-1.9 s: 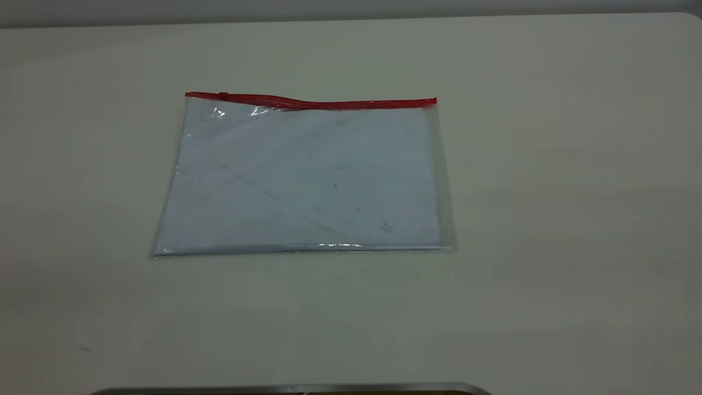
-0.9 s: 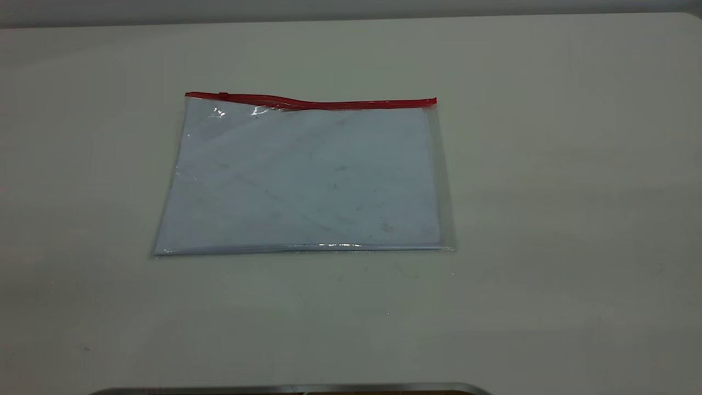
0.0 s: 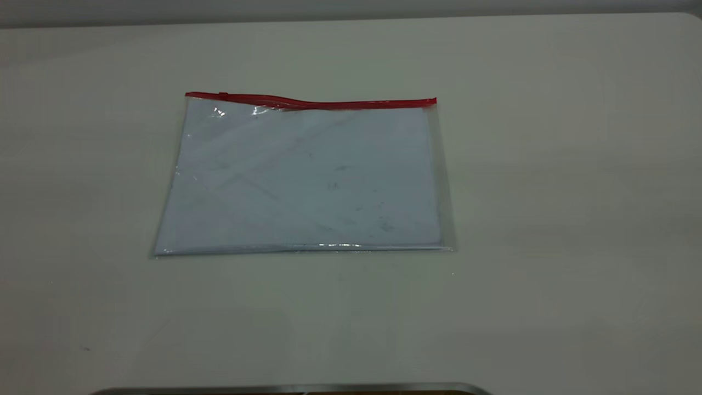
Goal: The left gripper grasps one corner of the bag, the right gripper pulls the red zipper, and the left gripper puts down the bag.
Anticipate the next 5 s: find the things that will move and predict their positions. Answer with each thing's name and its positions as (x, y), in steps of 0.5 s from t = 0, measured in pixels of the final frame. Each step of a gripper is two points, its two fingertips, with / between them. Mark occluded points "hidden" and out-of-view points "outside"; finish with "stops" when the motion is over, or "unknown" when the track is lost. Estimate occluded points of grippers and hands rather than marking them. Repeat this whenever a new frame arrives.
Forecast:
clear document bag with red zipper: (306, 177) (306, 177) (306, 177) (306, 177) (306, 177) (306, 177) (306, 177) (310, 170) (320, 168) (340, 183) (364, 191)
robot's left gripper: outside outside outside (65, 24)/(108, 19) (138, 81)/(171, 74) (167, 120)/(197, 111) (193, 126)/(220, 115) (211, 125)/(216, 122) (228, 73)/(229, 74) (276, 73)/(275, 76) (320, 67)/(319, 69)
robot's right gripper: outside outside outside outside outside outside outside outside outside (555, 7)/outside (414, 30)/(437, 17)

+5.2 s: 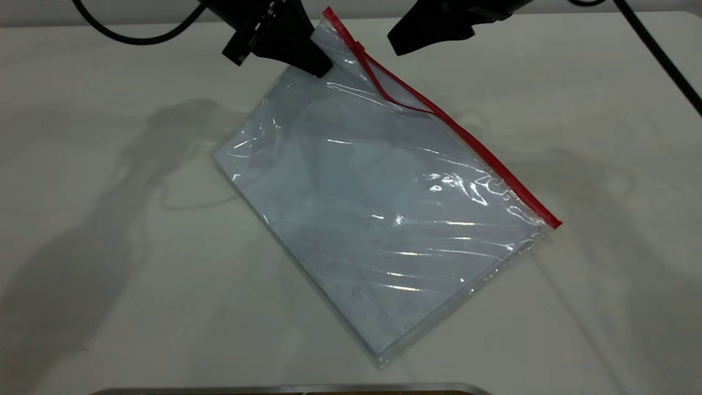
clear document bag with red zipper: (376, 193) (391, 194) (406, 194) (415, 191) (419, 187) (418, 186) (412, 184) (394, 177) (376, 171) (360, 184) (351, 195)
robot's left gripper: (331, 67)/(330, 70) (359, 64)/(358, 67) (371, 63)/(371, 65) (376, 57)/(375, 59) (377, 54)/(377, 56) (378, 54)/(378, 55) (379, 53)/(379, 55) (356, 48)/(356, 49) (315, 46)/(315, 47) (293, 74)/(294, 75) (270, 72)/(277, 80)
robot's right gripper: (394, 40)/(416, 29) (382, 36)/(404, 31) (389, 36)/(406, 31) (395, 35)/(405, 32) (399, 35)/(407, 32) (413, 40)/(414, 39) (428, 58)/(429, 57) (458, 99)/(460, 98) (522, 138)/(523, 137) (548, 155)/(550, 155) (538, 109)/(563, 103)

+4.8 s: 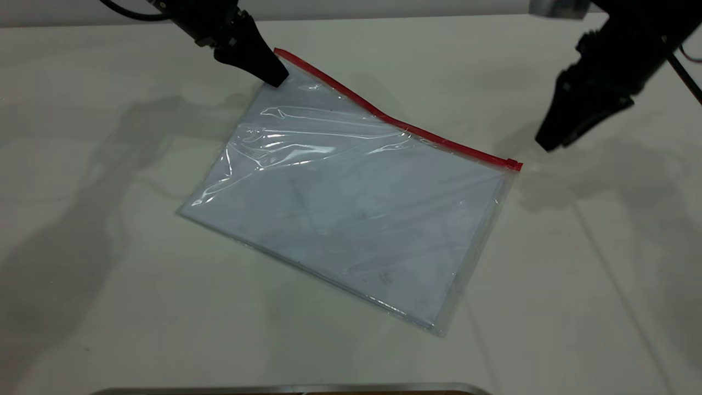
robot's left gripper: (283, 76)/(285, 80) (205, 12)/(228, 21) outside outside outside outside outside outside outside outside outside
robot's right gripper: (543, 147)/(556, 144) outside outside outside outside outside outside outside stops

